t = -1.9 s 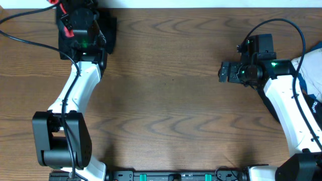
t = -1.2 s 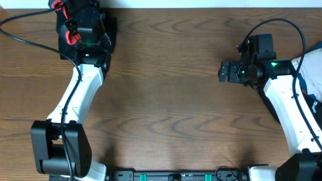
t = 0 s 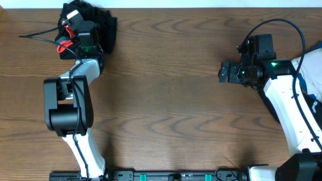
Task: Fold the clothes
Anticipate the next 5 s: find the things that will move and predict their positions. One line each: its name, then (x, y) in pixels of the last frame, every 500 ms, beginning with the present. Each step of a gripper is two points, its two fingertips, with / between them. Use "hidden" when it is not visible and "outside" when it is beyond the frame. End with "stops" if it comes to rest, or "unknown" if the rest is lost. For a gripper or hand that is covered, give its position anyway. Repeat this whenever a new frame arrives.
robot's left gripper: (78, 26)/(80, 25) (70, 20)/(81, 14) outside (63, 0)/outside (57, 24)/(75, 18) outside (59, 21)/(78, 15) (49, 8)/(71, 2) (38, 2)/outside (49, 21)/(70, 15) outside

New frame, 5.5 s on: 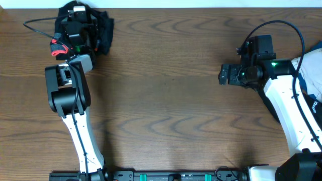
robot's left gripper: (68, 18)/(89, 16) outside (41, 25)/(64, 21) (39, 17)/(63, 11) (9, 0)/outside (53, 71)/(88, 67) (74, 107)/(105, 104) (89, 116)/(115, 113) stops
robot's right gripper: (220, 76)/(245, 79) (220, 76)/(245, 79) (220, 76)/(245, 79) (220, 75)/(245, 79) (223, 74)/(248, 77) (230, 92)/(258, 97) (238, 107)/(266, 113) (237, 104)/(265, 110) (237, 104)/(265, 111) (237, 104)/(265, 111) (240, 102)/(269, 109)

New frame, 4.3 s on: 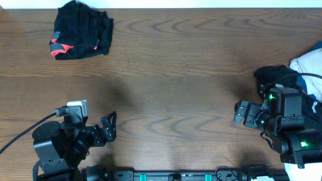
robot's left gripper: (89, 116)/(115, 113) (89, 116)/(115, 113) (89, 115)/(115, 113) (89, 115)/(115, 113) (89, 115)/(115, 113) (89, 115)/(115, 113) (89, 115)/(115, 113) (90, 116)/(116, 114) (102, 95)/(128, 102) (103, 97)/(128, 104) (93, 101)/(118, 102)
robot's right gripper: (237, 104)/(265, 111) (237, 104)/(265, 111) (242, 91)/(272, 94) (239, 100)/(268, 101) (240, 96)/(270, 95) (235, 101)/(264, 98) stops

